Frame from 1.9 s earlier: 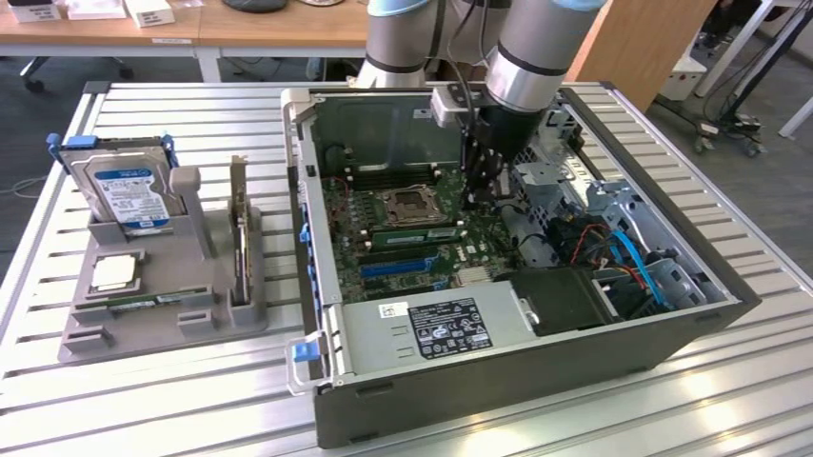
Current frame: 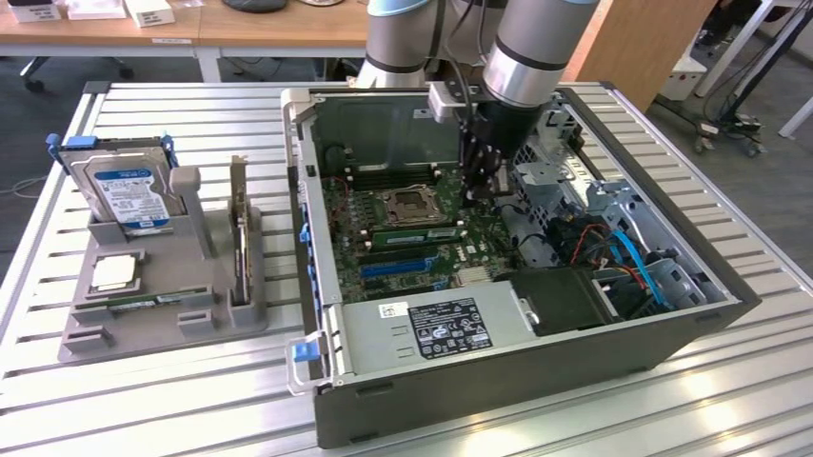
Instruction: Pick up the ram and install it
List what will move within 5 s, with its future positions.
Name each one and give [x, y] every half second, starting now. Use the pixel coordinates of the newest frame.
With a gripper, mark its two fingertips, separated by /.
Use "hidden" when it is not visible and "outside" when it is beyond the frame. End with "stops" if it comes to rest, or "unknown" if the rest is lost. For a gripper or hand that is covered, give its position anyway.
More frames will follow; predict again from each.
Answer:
gripper: [465, 205]/[465, 205] [456, 206]/[456, 206] [449, 206]/[449, 206] [444, 207]/[444, 207] [437, 208]/[437, 208] [430, 209]/[430, 209] [423, 210]/[423, 210] [416, 211]/[416, 211] [409, 212]/[410, 212] [403, 212]/[403, 212] [397, 213]/[397, 213]

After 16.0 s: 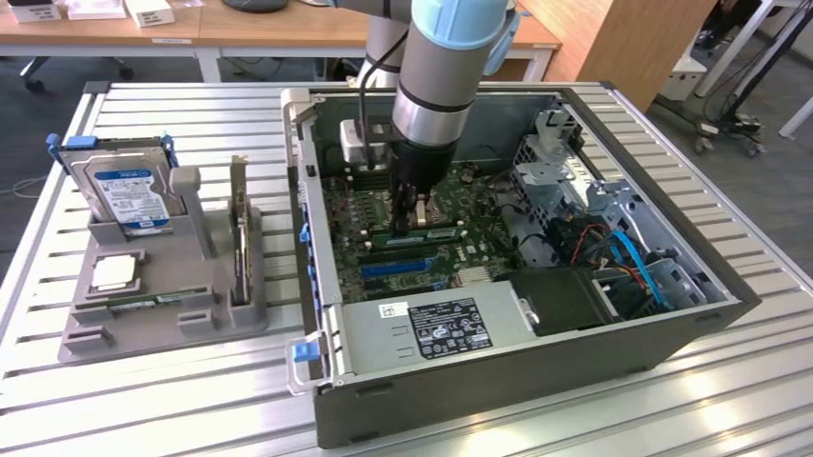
gripper: [397, 234]/[397, 234] [397, 234]/[397, 234] [397, 235]/[397, 235] [397, 235]/[397, 235] [397, 235]/[397, 235] [397, 235]/[397, 235] [398, 231]/[398, 231] [399, 225]/[399, 225] [400, 218]/[400, 218] [401, 212]/[401, 212] [401, 210]/[401, 211]

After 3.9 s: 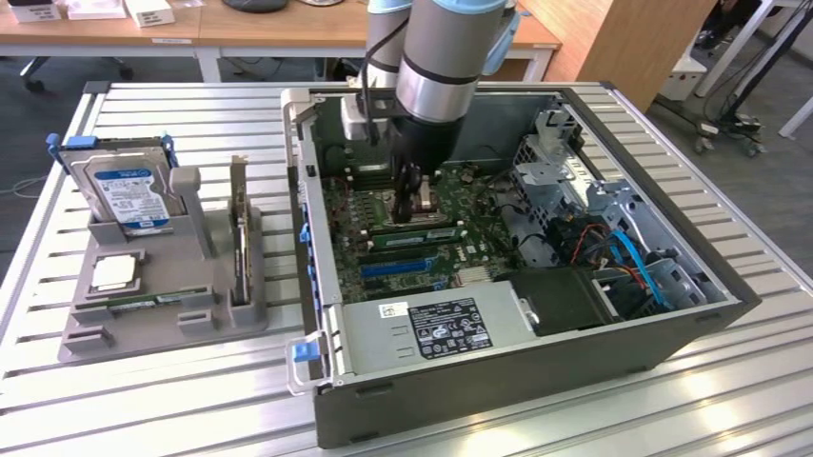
gripper: [400, 219]/[400, 220] [401, 213]/[401, 213] [401, 210]/[401, 211] [403, 210]/[403, 211] [410, 210]/[410, 210] [419, 209]/[419, 209] [428, 208]/[428, 208] stops

